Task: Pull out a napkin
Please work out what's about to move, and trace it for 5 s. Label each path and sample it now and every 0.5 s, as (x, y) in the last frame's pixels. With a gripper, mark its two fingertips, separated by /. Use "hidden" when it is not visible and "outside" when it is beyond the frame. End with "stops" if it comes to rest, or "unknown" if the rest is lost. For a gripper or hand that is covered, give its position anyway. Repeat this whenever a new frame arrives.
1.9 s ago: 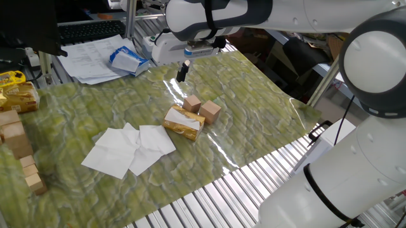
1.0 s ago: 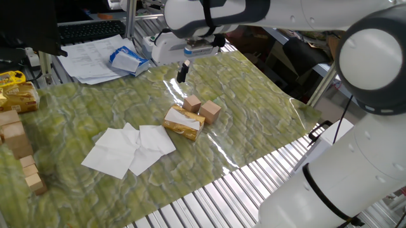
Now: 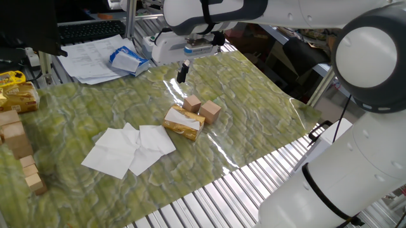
gripper: (181, 82)/(181, 82) (181, 82)/(181, 82) (182, 82)/(182, 82) (183, 81)/(183, 81) (183, 81)/(183, 81) (183, 83)/(183, 83) (182, 85)/(182, 85) (182, 85)/(182, 85) (182, 85)/(182, 85) (187, 92)/(166, 101) (184, 102)/(164, 112)

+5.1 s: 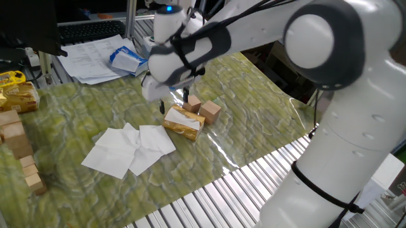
white napkin: (182, 118) (182, 118) (182, 118) (182, 118) (183, 119) (186, 122) (186, 121) (184, 115) (180, 107) (178, 99) (172, 96)
golden tissue pack: (183, 124) (183, 124) (183, 124) (183, 124) (183, 124) (183, 124) (183, 124) (182, 124) (178, 124) (177, 117) (173, 118)
gripper: (184, 101)/(164, 111) (184, 109)/(166, 120) (184, 111)/(166, 122) (184, 111)/(166, 122) (184, 111)/(166, 122) (184, 111)/(166, 122) (175, 117)/(175, 117) (178, 111)/(178, 111) (183, 99)/(183, 99) (182, 89)/(182, 89) (180, 85)/(180, 85)

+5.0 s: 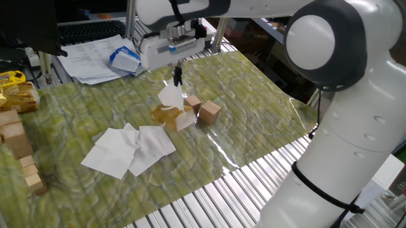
white napkin: (172, 96) (172, 95) (176, 95) (180, 89) (174, 90) (173, 88) (175, 86) stops
golden tissue pack: (173, 118) (174, 117) (178, 116) (180, 110) (171, 112) (172, 111) (176, 109) stops
gripper: (178, 85)/(178, 85) (177, 85)/(177, 85) (182, 84)/(182, 84) (187, 79)/(187, 79) (181, 78)/(181, 78) (178, 79)/(178, 79) (181, 77)/(181, 77) (182, 75)/(182, 75) stops

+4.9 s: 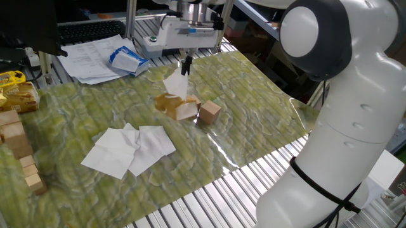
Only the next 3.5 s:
white napkin: (177, 84) (173, 89) (174, 105) (167, 107) (160, 110) (152, 112) (143, 122) (141, 124)
golden tissue pack: (176, 106) (173, 112) (164, 131) stops
gripper: (185, 75)/(185, 75) (180, 78)/(180, 78) (170, 83)/(170, 83) (160, 86)/(160, 86) (152, 91)/(152, 91) stops

